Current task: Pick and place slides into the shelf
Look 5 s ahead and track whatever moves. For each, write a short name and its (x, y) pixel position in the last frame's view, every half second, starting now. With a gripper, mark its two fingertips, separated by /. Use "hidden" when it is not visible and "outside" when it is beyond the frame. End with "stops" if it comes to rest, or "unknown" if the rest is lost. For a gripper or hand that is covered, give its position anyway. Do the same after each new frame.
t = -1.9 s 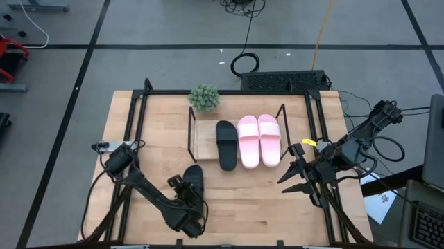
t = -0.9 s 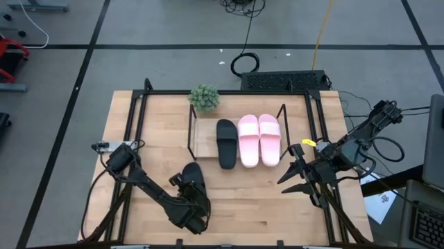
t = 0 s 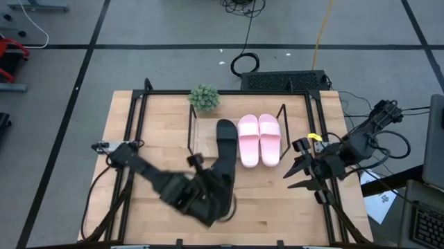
black slide sandal: (219, 188) (223, 141) (208, 135) (205, 137) (206, 138) (207, 140) (207, 141) stops
robot's left gripper: (218, 173)/(218, 173) (222, 129)/(222, 129) (204, 120)/(204, 120) (204, 126)/(204, 126) (205, 128)/(205, 128) (207, 129)/(207, 129) (207, 131)/(207, 131) (206, 133)/(207, 134) (205, 134)/(206, 137) (203, 133)/(204, 139) (203, 131)/(204, 137)
robot's right gripper: (288, 187)/(284, 179) (295, 181)/(291, 172) (293, 172)/(290, 163) (292, 165)/(290, 156) stops

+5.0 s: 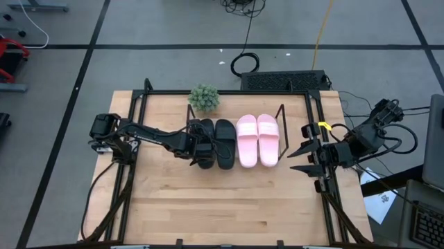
robot's left gripper: (203, 131)/(204, 137) (202, 130)/(203, 136) (202, 134)/(204, 140) (203, 138)/(204, 144) (207, 136)/(208, 142) (212, 133)/(215, 141) (177, 139)/(182, 146) (160, 164)/(163, 169) (159, 144)/(161, 150) (161, 143)/(163, 147) (180, 147)/(182, 151)
robot's right gripper: (291, 166)/(288, 157) (291, 166)/(288, 157) (290, 166)/(288, 158) (290, 167)/(288, 158) (290, 168)/(287, 159) (289, 168)/(287, 159) (306, 154)/(303, 147) (289, 168)/(286, 161) (273, 143)/(271, 138) (287, 134)/(284, 129) (287, 136)/(284, 132)

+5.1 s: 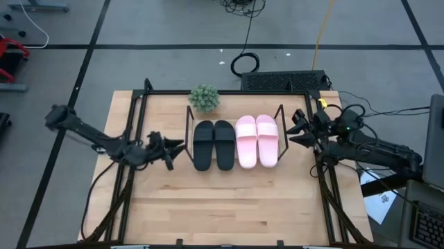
robot's left gripper: (184, 143)/(186, 147) (168, 126)/(170, 131) (168, 133)/(170, 137) (170, 138)/(172, 143) stops
robot's right gripper: (288, 137)/(285, 132) (298, 140)/(295, 135) (297, 141)/(294, 137) (291, 145)/(288, 140) (287, 147)/(285, 142) (283, 142)/(282, 137) stops

